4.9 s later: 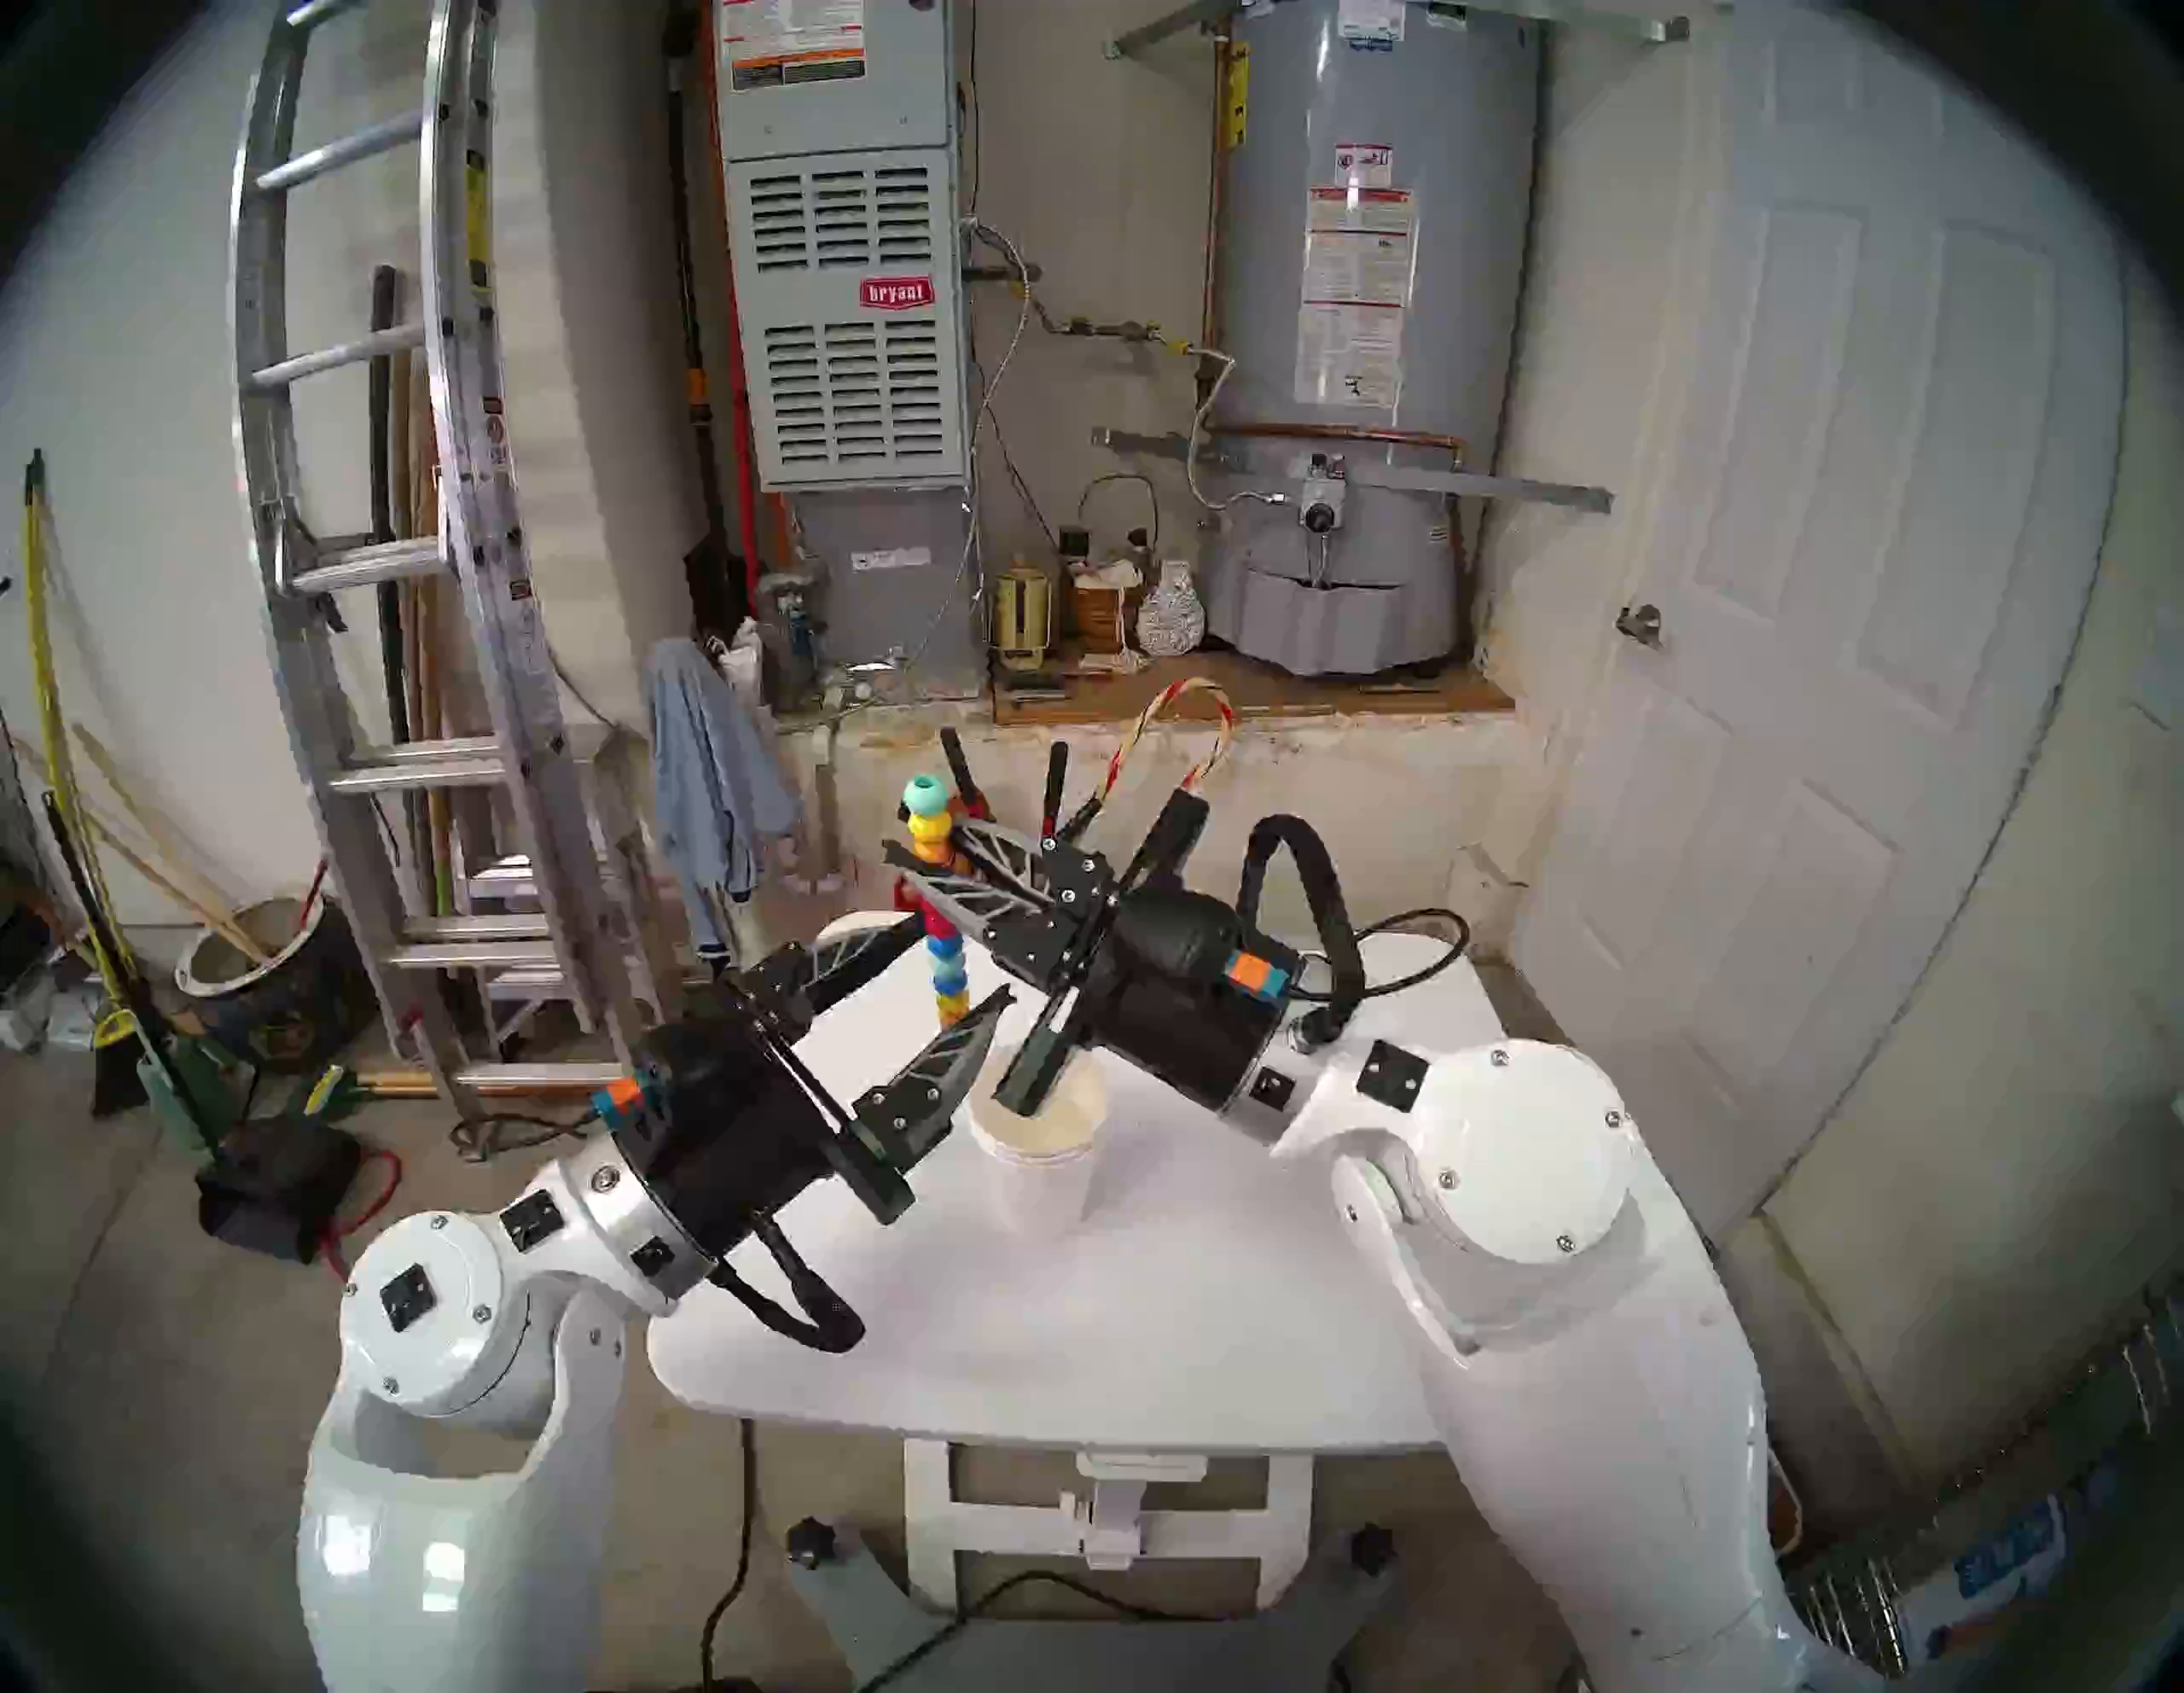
short teal-ended stackable marker section: [935, 853] [930, 863] [969, 855] [1037, 836] [1106, 816] [996, 898] [943, 927] [944, 922] [949, 920] [940, 926] [932, 931]
long red-ended stackable marker section: [949, 980] [946, 987] [906, 960] [840, 910] [775, 860] [693, 739] [732, 758] [791, 795] [815, 808] stops
robot's left gripper: [930, 915]/[1008, 984] [958, 936]/[989, 964] [949, 956]/[968, 972] [950, 1022]/[966, 1035] [770, 793]/[790, 804] [654, 645]/[672, 649] [719, 695]/[735, 699] [795, 735]/[812, 740] stops
robot's right gripper: [906, 830]/[897, 842] [899, 839]/[891, 851] [928, 834]/[920, 845] [1034, 692]/[1025, 702] [1082, 797]/[1075, 805] [953, 882]/[948, 891] [912, 903]/[908, 912] stops

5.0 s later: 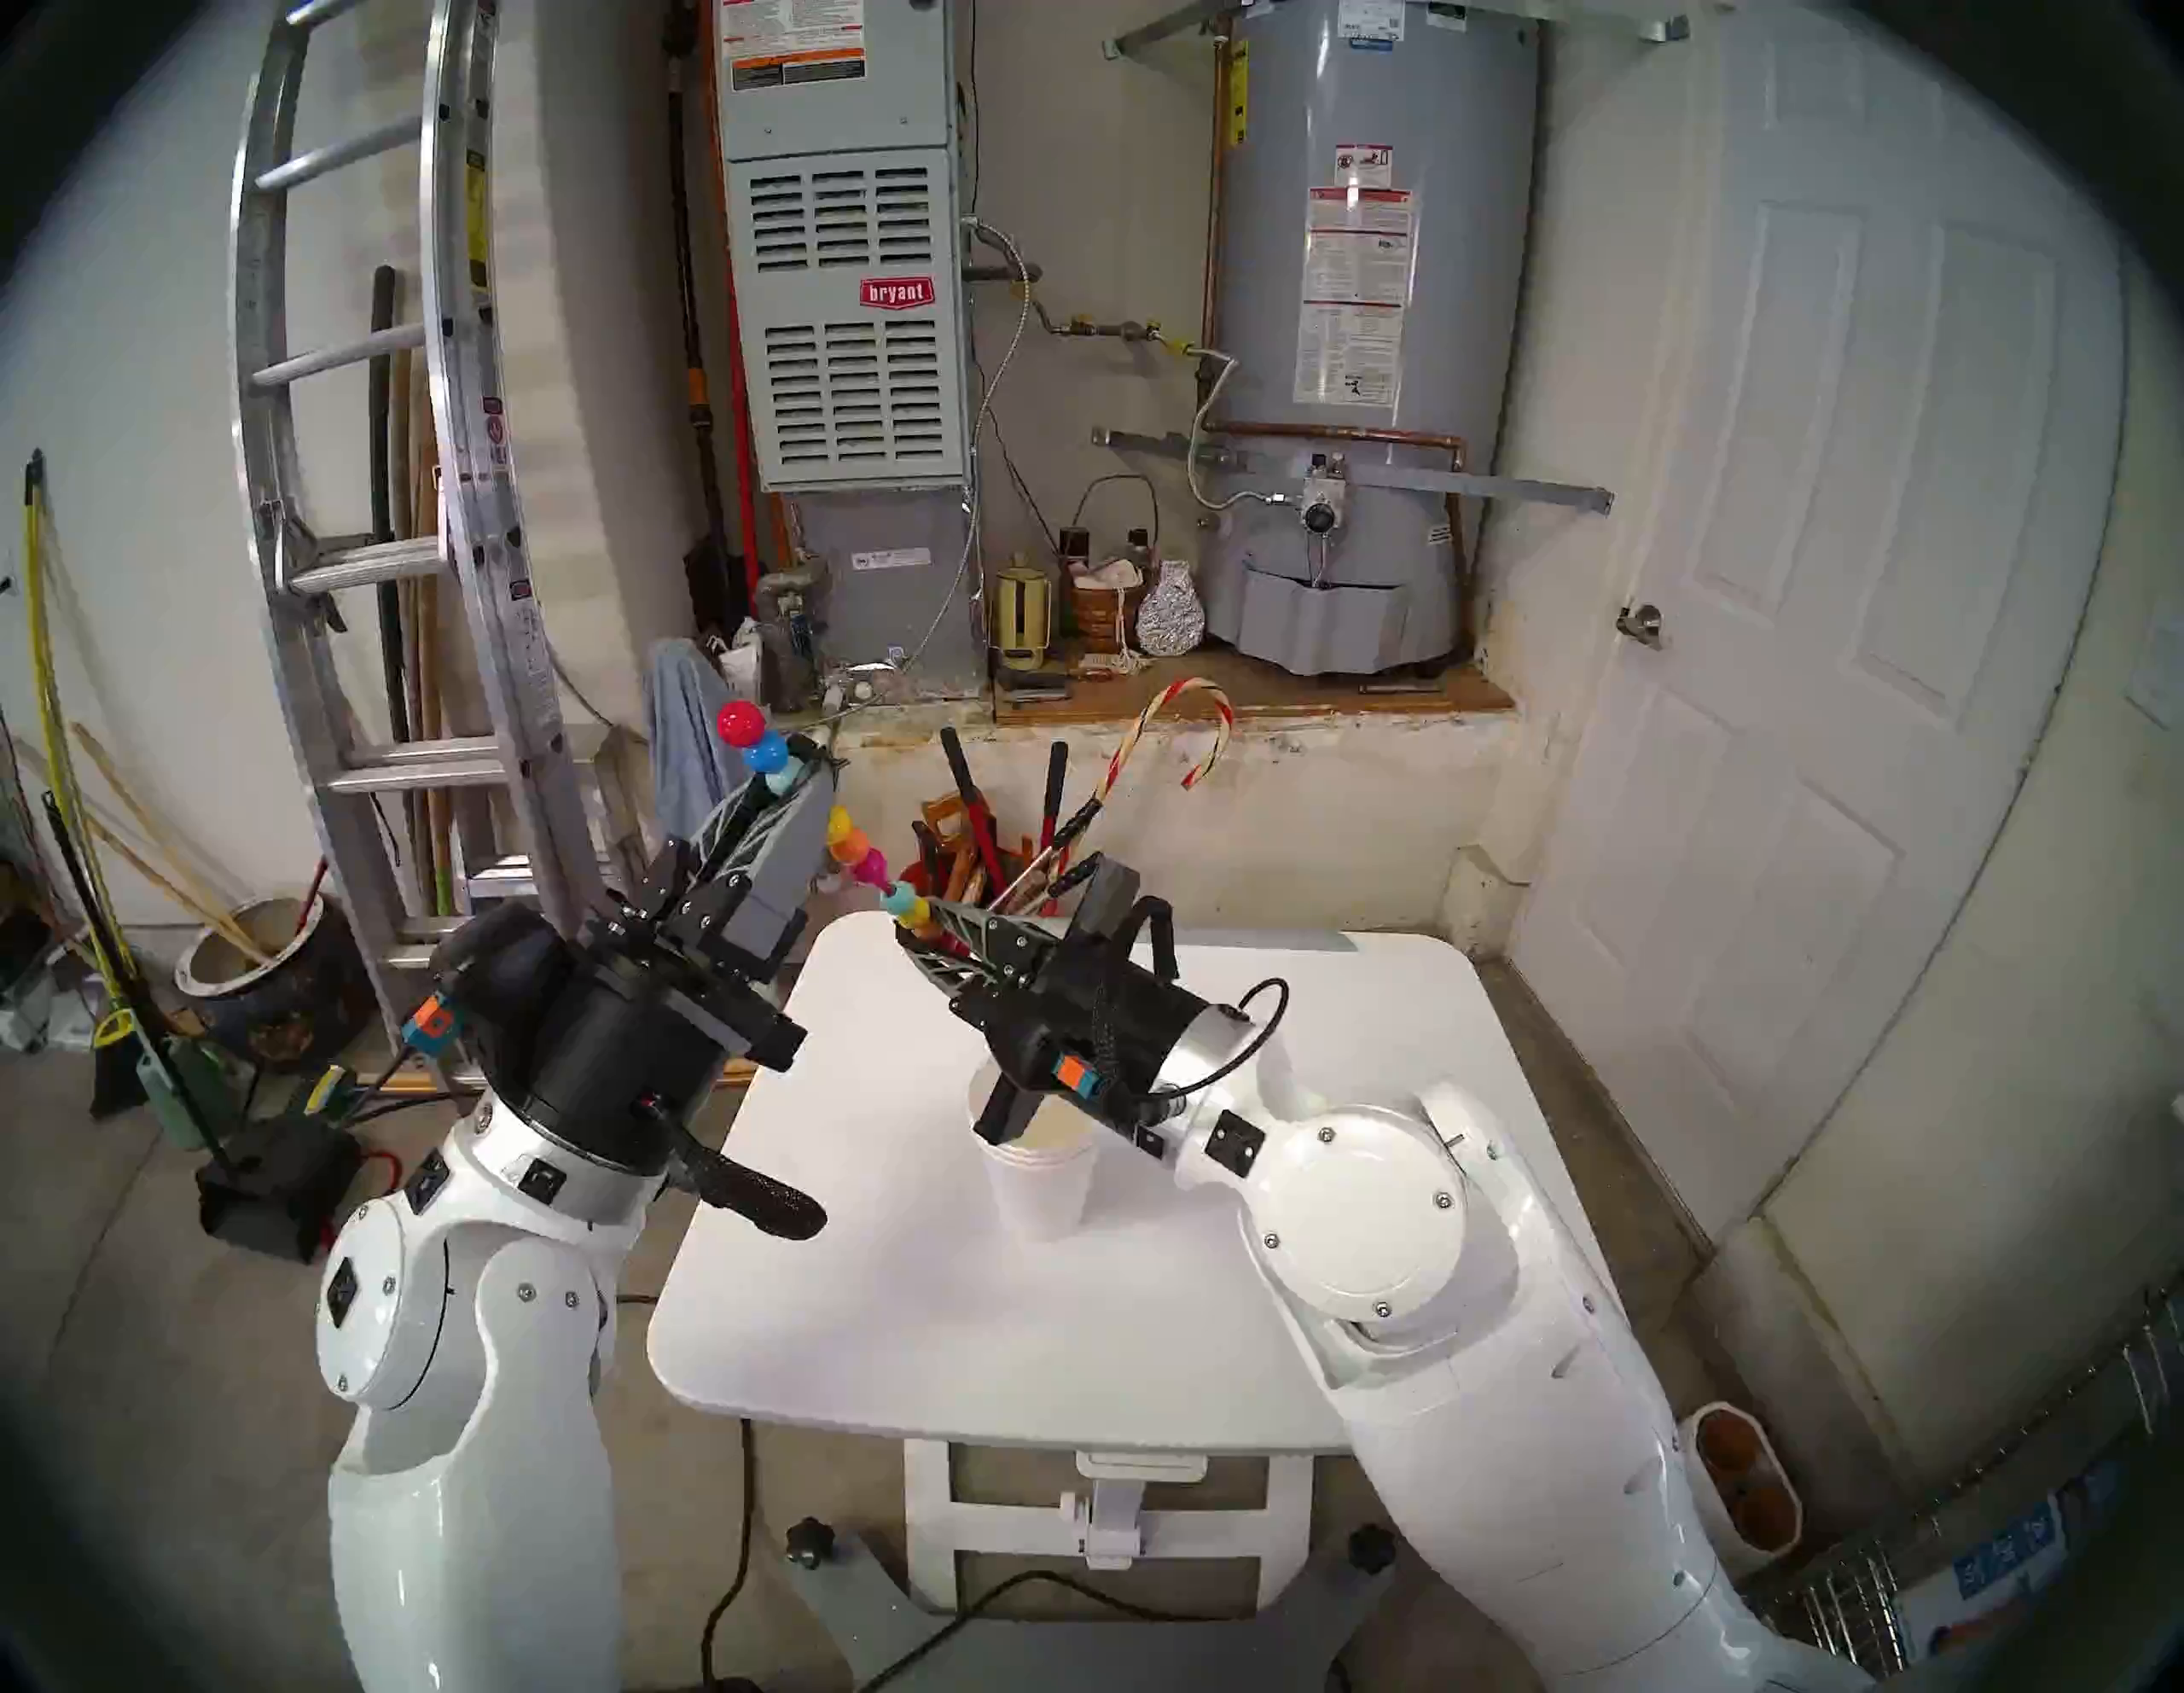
short teal-ended stackable marker section: [932, 932] [932, 932] [932, 932] [926, 932] [925, 932] [926, 937] [927, 951] [921, 943] [873, 905] [919, 917] [981, 1004]
long red-ended stackable marker section: [812, 806] [812, 806] [812, 806] [812, 806] [823, 813] [841, 826] [857, 843] [831, 826] [768, 782] [823, 795] [931, 894]
robot's left gripper: [805, 741]/[821, 747] [801, 739]/[817, 745] [802, 739]/[818, 744] [802, 741]/[818, 747] [804, 746]/[820, 752] [845, 767]/[863, 775] [867, 792]/[885, 802] [820, 761]/[837, 767] [745, 718]/[761, 721] [821, 726]/[837, 731] [974, 825]/[991, 835]
robot's right gripper: [903, 910]/[899, 920] [905, 912]/[900, 921] [904, 910]/[900, 920] [897, 914]/[893, 924] [899, 907]/[895, 916] [895, 921]/[891, 931] [907, 934]/[903, 944] [933, 860]/[876, 988] [1057, 828]/[975, 953] [1342, 739]/[1220, 811] [1547, 844]/[1431, 882]

